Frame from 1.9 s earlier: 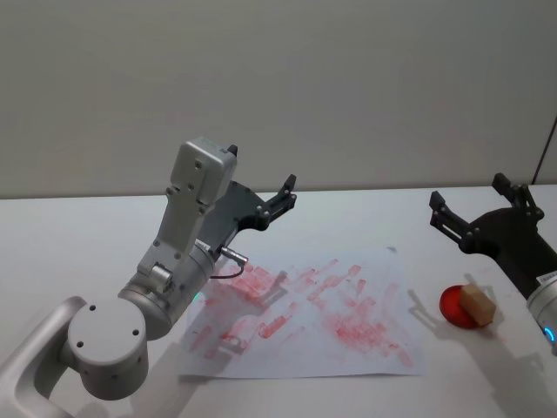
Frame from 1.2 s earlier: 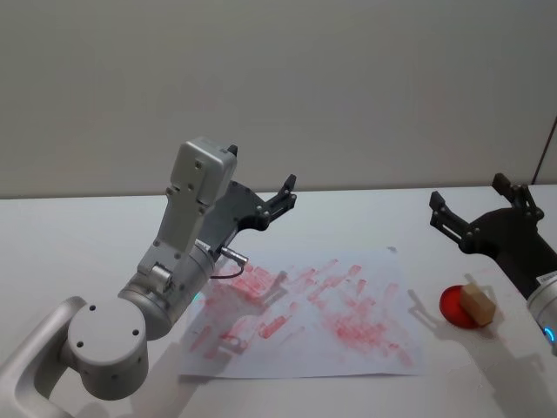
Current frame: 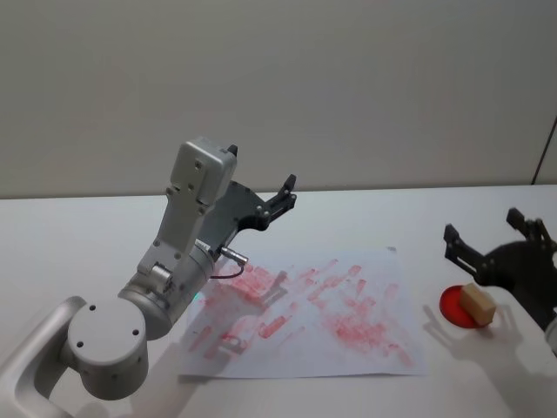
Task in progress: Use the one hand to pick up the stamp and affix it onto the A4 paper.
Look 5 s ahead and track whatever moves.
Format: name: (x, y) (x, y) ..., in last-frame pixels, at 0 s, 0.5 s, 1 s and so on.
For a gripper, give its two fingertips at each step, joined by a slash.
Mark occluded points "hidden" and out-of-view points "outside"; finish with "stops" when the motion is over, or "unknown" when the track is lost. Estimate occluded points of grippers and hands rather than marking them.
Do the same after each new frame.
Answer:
wooden stamp: (477, 305) (477, 305) (477, 305) (475, 304) (474, 303) (467, 293) (452, 268) (437, 244) (399, 230) (359, 244) (347, 274)
robot's right gripper: (449, 233)/(508, 217) (471, 288)/(530, 273) (473, 305)/(528, 289) (459, 305)/(511, 289) (448, 303)/(489, 288) (455, 298)/(473, 291) (458, 287)/(469, 283) (431, 242)/(442, 236) (379, 214)/(388, 207) (342, 238)/(349, 231) (336, 277)/(342, 270)

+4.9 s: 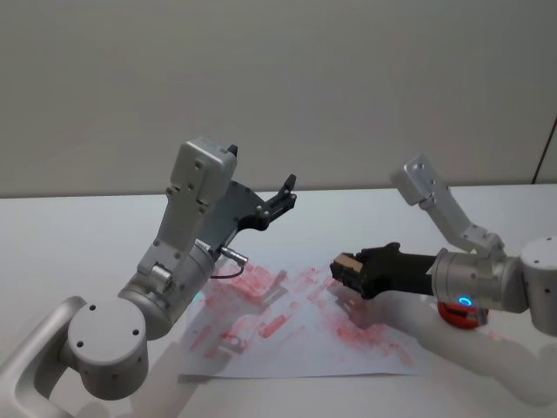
wooden stamp: (347, 270) (347, 291) (344, 293) (340, 268) (370, 217) (435, 230) (460, 249) (463, 265) (457, 277) (454, 287) (455, 292)
ink-stained A4 paper: (301, 314) (301, 314) (297, 318) (294, 303) stops
robot's right gripper: (335, 270)/(342, 263) (337, 292)/(343, 285) (333, 299)/(339, 291) (328, 269)/(336, 261) (354, 216)/(362, 208) (422, 220)/(432, 214) (451, 245)/(461, 240) (446, 264)/(456, 259) (440, 274)/(450, 269) (443, 282)/(453, 277) (436, 288)/(460, 275)

